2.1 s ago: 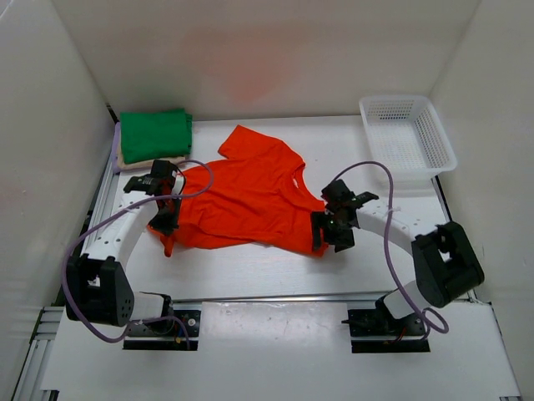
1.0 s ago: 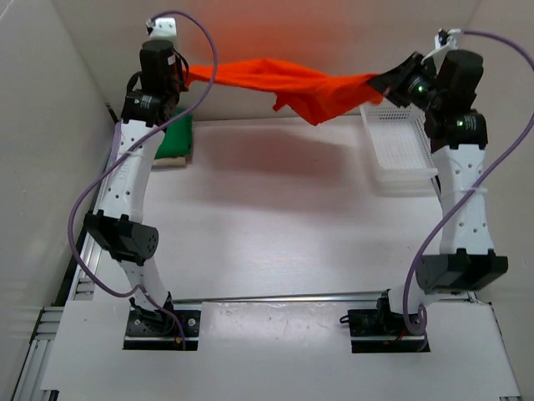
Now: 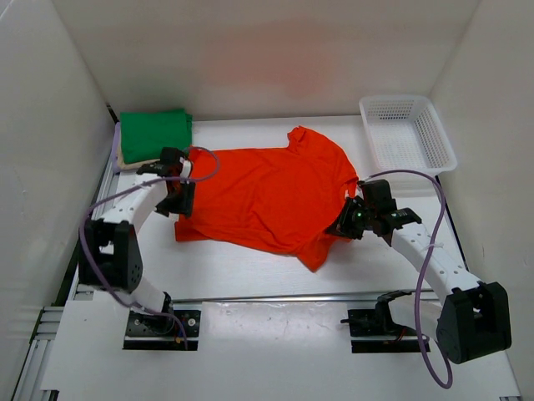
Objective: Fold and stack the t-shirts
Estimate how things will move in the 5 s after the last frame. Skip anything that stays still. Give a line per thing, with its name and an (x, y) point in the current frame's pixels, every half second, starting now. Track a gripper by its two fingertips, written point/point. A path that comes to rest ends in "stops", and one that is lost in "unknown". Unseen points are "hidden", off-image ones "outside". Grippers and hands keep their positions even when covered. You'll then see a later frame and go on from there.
orange t-shirt: (274, 195) (272, 195) (272, 195) (272, 193) (278, 164) (294, 163) (280, 220) (280, 219) (280, 219) stops
robot's left gripper: (169, 216)/(186, 217) (172, 223)/(186, 220) (173, 232)/(186, 229) (179, 229)/(179, 229) (173, 119)/(173, 119) (175, 189)/(175, 189) (178, 252)/(178, 252) (178, 252)/(178, 252) (178, 252)/(178, 252) (177, 252)/(177, 252) (170, 247)/(170, 247)
robot's right gripper: (327, 230)/(327, 230) (329, 231)/(329, 231) (331, 233)/(331, 233) (331, 233)/(331, 233) (367, 107)/(367, 107) (347, 220)/(347, 220) (344, 271)/(348, 274) (350, 281)/(357, 286) (349, 282)/(359, 288) (353, 288)/(353, 288) (356, 274)/(356, 274)

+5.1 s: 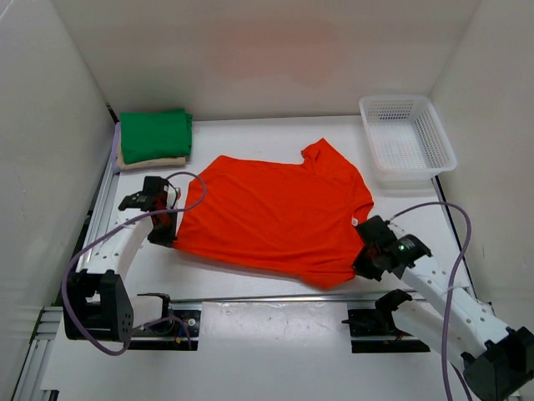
orange t-shirt: (278, 215) (274, 138) (278, 163) (269, 209) (269, 202) (266, 195) (266, 194) (266, 194) (265, 196) (263, 200) (258, 207)
robot's left gripper: (170, 244)/(170, 244) (166, 95)/(166, 95) (176, 170)/(176, 170) (174, 243)/(174, 243) (178, 213)/(178, 213) (175, 210)/(175, 210) (172, 208)/(175, 208) (154, 212)/(175, 209) (171, 230)/(183, 229) (170, 232)/(170, 232) (157, 257)/(160, 257)
robot's right gripper: (356, 271)/(356, 271) (372, 93)/(372, 93) (359, 205)/(359, 205) (346, 265)/(346, 265) (349, 231)/(349, 231) (344, 212)/(344, 212) (342, 201)/(344, 201) (346, 203)/(357, 207) (342, 232)/(352, 235) (354, 238)/(354, 238) (352, 247)/(355, 249)

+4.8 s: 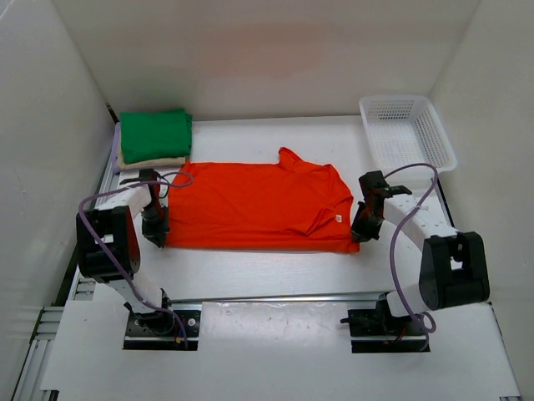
orange t-shirt: (260, 206) (255, 211) (255, 211) (254, 211) (254, 211) (254, 212) (256, 213) (256, 213) (255, 214) (254, 224) (254, 233)
robot's left gripper: (161, 246)/(161, 246) (134, 248)/(156, 248) (211, 194)/(231, 205) (284, 230)/(297, 247) (295, 231)/(303, 240) (291, 223)/(292, 224) (268, 203)/(284, 215) (162, 203)/(189, 206) (150, 254)/(174, 249) (158, 263)/(158, 262) (136, 270)/(160, 264)
robot's right gripper: (355, 241)/(355, 241) (354, 243)/(362, 246) (343, 241)/(343, 241) (337, 249)/(337, 249) (337, 249)/(337, 249) (338, 250)/(338, 250) (342, 252)/(342, 252) (346, 244)/(364, 255) (346, 260)/(349, 262) (352, 276)/(352, 276) (346, 256)/(364, 270)

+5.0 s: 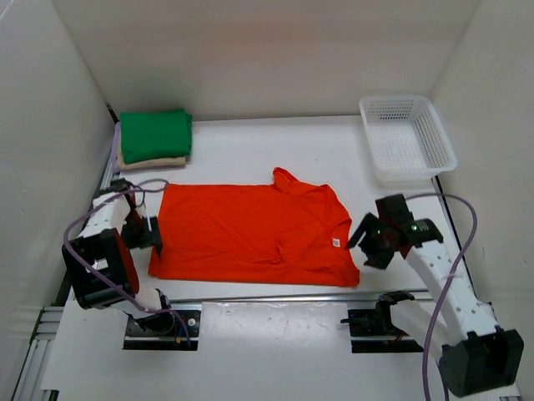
orange t-shirt: (254, 233) (254, 233) (254, 233) (254, 234) (253, 244) (253, 247) stops
robot's left gripper: (134, 264)/(159, 257) (148, 198)/(168, 193) (157, 188)/(177, 183) (176, 188)/(176, 188) (170, 199)/(170, 199) (166, 210)/(166, 210) (162, 224)/(165, 224) (149, 246)/(161, 245) (153, 249)/(171, 247) (163, 249)/(164, 249) (158, 223)/(158, 223)
robot's right gripper: (346, 249)/(364, 263) (300, 167)/(318, 175) (276, 169)/(290, 179) (287, 183)/(287, 183) (302, 202)/(302, 202) (308, 242)/(308, 242) (306, 241)/(306, 241) (305, 244)/(305, 244) (305, 244)/(305, 244) (306, 244)/(306, 244) (308, 232)/(308, 232)

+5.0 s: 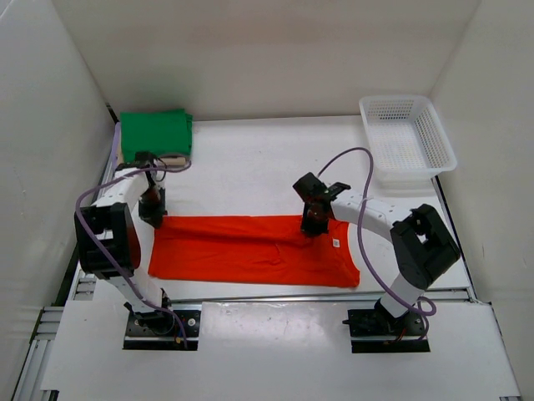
robot's left gripper: (158, 227)/(158, 227) (156, 220)/(156, 220) (143, 247)/(160, 247) (134, 229)/(157, 229) (136, 237)/(158, 237) (208, 210)/(228, 222) (277, 222)/(292, 239) (286, 230)/(299, 246) (280, 250)/(290, 269) (286, 251)/(296, 270) (296, 243)/(301, 251)
robot's right gripper: (307, 235)/(307, 235) (310, 228)/(310, 228) (300, 245)/(308, 246) (306, 222)/(316, 224) (304, 229)/(308, 229) (307, 235)/(313, 235) (309, 229)/(315, 230) (305, 226)/(310, 227) (308, 222)/(312, 223) stops

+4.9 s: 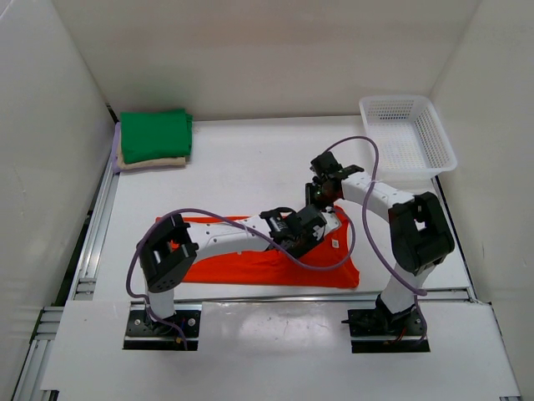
robot's left gripper: (295, 243)/(301, 252) (293, 248)/(301, 262) (291, 260)/(291, 260) (288, 259)/(288, 259) (285, 261)/(285, 261) (277, 260)/(285, 273) (276, 263)/(284, 277) (285, 260)/(294, 275) (286, 264)/(286, 264) (286, 263)/(286, 263) (280, 266)/(282, 269)
robot's right gripper: (305, 220)/(311, 221) (309, 223)/(309, 223) (315, 225)/(315, 225) (327, 246)/(327, 246) (329, 263)/(329, 263) (330, 272)/(334, 273) (322, 261)/(330, 265) (324, 266)/(324, 266) (327, 261)/(327, 261) (332, 274)/(332, 274) (332, 289)/(333, 289)

